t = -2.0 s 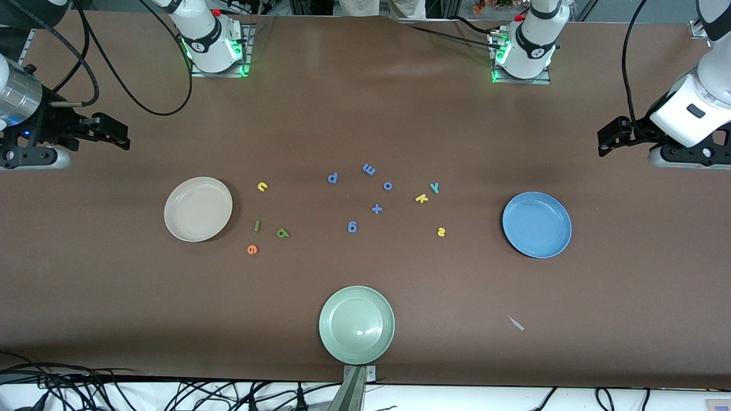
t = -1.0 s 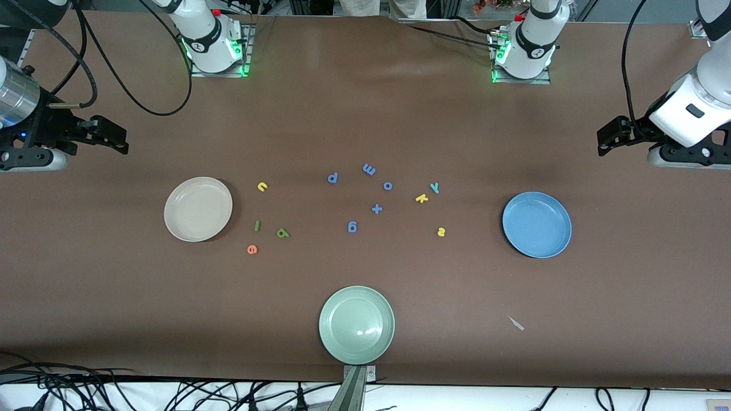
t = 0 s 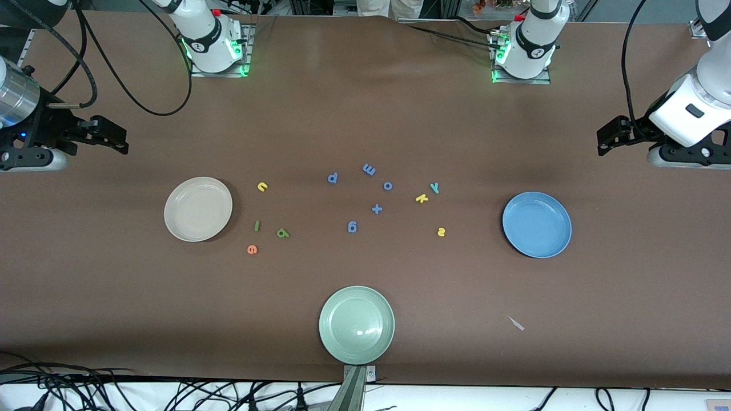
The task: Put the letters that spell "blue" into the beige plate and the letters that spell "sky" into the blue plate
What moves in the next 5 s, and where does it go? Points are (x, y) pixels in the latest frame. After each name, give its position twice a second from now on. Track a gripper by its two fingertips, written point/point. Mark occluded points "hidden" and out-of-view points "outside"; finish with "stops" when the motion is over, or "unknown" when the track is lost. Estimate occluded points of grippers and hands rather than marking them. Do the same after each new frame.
robot's left gripper: (601, 151)/(648, 153) (600, 151)/(647, 153) (589, 151)/(635, 154) (550, 169)/(590, 175) (478, 181)/(512, 193) (435, 214)/(465, 224) (423, 224)/(453, 229) (433, 230)/(448, 232) (437, 233)/(444, 235) (457, 237)/(465, 238) (519, 232)/(527, 234)
robot's right gripper: (78, 151)/(125, 150) (78, 151)/(125, 150) (78, 151)/(125, 150) (78, 152)/(125, 151) (99, 167)/(142, 166) (115, 176)/(156, 174) (161, 193)/(199, 189) (209, 207)/(244, 208) (228, 189)/(258, 192) (239, 184)/(267, 187) (250, 188)/(273, 191)

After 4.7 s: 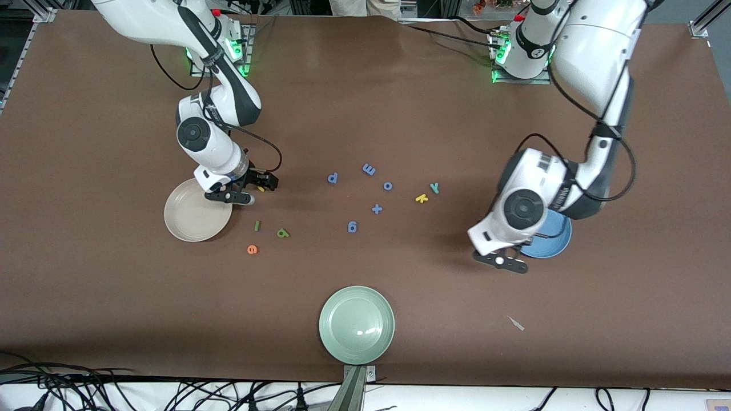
yellow letter u: (263, 186) hidden hidden hidden hidden (271, 177) (271, 177) (271, 178) (267, 180) (250, 186) (228, 196)
robot's left gripper: (493, 236)/(501, 239) (523, 223)/(531, 226) (485, 215)/(512, 228) (428, 201)/(453, 218) (403, 190)/(427, 205) (410, 196)/(423, 204) (424, 198)/(433, 203) (478, 211)/(487, 217) (517, 217)/(526, 223) (504, 212)/(527, 229) (448, 200)/(479, 208)
robot's right gripper: (245, 186)/(272, 188) (253, 189)/(272, 191) (258, 190)/(267, 191) (261, 189)/(265, 190) (269, 177)/(288, 180) (267, 173)/(286, 176) (263, 174)/(282, 177) (264, 175)/(282, 178) (267, 176)/(278, 178) (262, 180)/(270, 181) (211, 200)/(220, 200)

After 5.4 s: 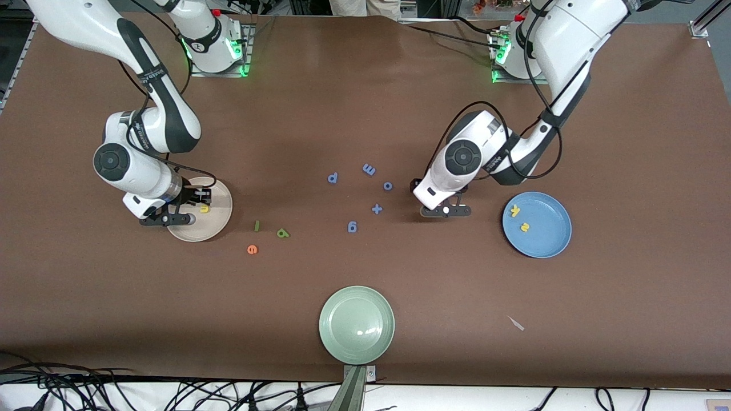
robot's left gripper: (420, 191)/(449, 191) (425, 187)/(444, 186) (428, 187)/(439, 186) (430, 187)/(438, 187) (459, 193)/(468, 194) (517, 209)/(526, 211) (538, 220)/(550, 224) (525, 212)/(558, 225) (564, 204)/(606, 215) (594, 208)/(640, 221) (603, 202)/(652, 207)
robot's right gripper: (194, 203)/(207, 203) (215, 201)/(231, 202) (242, 213)/(257, 215) (249, 221)/(264, 223) (252, 224)/(257, 224) (239, 223)/(242, 223) (206, 216)/(217, 216) (211, 220)/(223, 220) (238, 243)/(251, 244) (243, 247)/(257, 248) (247, 249)/(260, 250)

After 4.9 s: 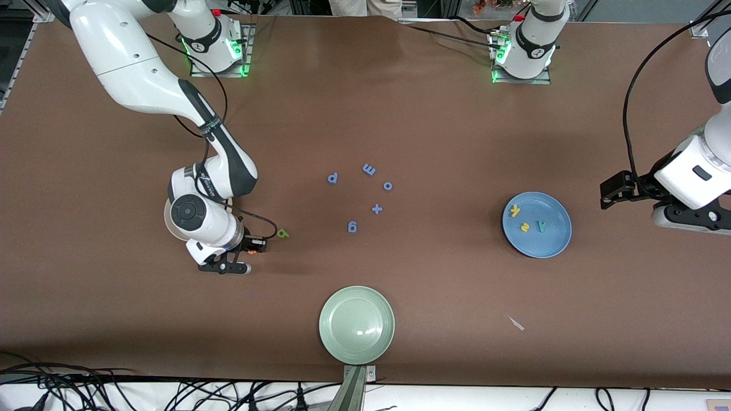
orange letter e: (252, 249) (252, 249) hidden hidden (218, 208) hidden hidden hidden hidden hidden hidden
robot's left gripper: (603, 204)/(652, 210) (607, 195)/(653, 198) (601, 191)/(648, 194) (591, 175)/(637, 176) (584, 151)/(627, 152) (583, 152)/(626, 152) (587, 156)/(630, 156) (592, 161)/(636, 161) stops
robot's right gripper: (246, 249)/(260, 250) (247, 250)/(257, 251) (236, 251)/(245, 251) (207, 214)/(217, 214) (206, 203)/(224, 203) (243, 222)/(261, 225) (275, 230)/(292, 234) (275, 231)/(291, 235) (275, 232)/(290, 236) (276, 234)/(287, 237) (252, 234)/(264, 236)

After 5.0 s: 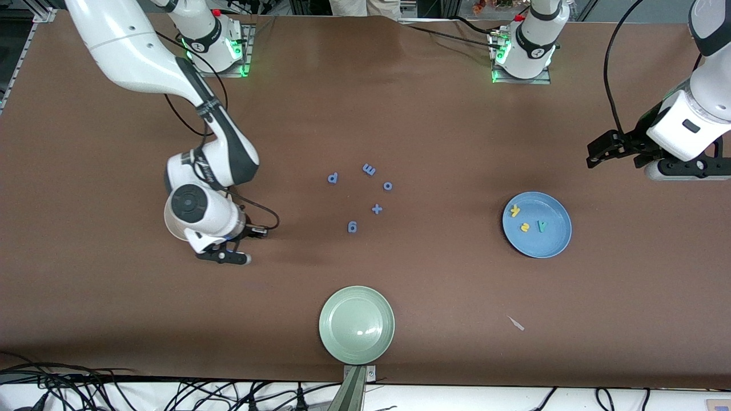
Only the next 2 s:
robot's right gripper: (247, 234)/(260, 236) (197, 213)/(211, 213) (177, 201)/(207, 201) (153, 195)/(188, 196) (99, 160)/(139, 163)

